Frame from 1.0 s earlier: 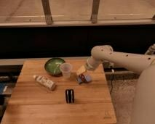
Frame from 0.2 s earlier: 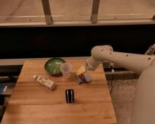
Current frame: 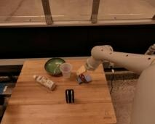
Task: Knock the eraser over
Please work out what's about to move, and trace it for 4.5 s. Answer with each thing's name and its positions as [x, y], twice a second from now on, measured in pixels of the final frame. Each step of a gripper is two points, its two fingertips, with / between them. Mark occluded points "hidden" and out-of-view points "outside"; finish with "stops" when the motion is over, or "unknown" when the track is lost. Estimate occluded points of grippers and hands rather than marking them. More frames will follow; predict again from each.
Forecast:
robot's right gripper: [77, 75]/[90, 71] [77, 75]/[90, 71] [77, 75]/[90, 71] [77, 75]/[90, 71] [80, 79]/[93, 73] [84, 83]/[98, 77] [83, 90]/[96, 83] [82, 95]/[94, 87] [79, 100]/[91, 91] [72, 100]/[84, 90]

